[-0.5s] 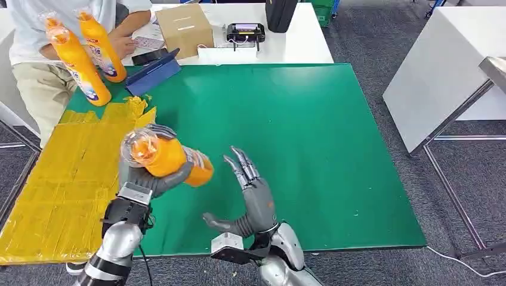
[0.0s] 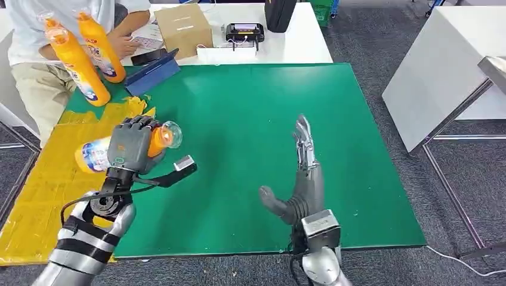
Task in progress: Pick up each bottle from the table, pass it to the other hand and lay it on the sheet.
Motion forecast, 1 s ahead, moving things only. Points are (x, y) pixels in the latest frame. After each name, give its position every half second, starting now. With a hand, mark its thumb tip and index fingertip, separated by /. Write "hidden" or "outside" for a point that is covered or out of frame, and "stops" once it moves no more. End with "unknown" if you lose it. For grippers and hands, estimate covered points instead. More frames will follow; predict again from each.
orange detergent bottle: (126, 148) (111, 170) (100, 176)
left robot hand: (163, 153)/(156, 122) (144, 175)/(147, 147) (135, 181)/(138, 146)
right robot hand: (263, 190)/(298, 122) (305, 182)/(327, 111) (319, 183)/(330, 110)

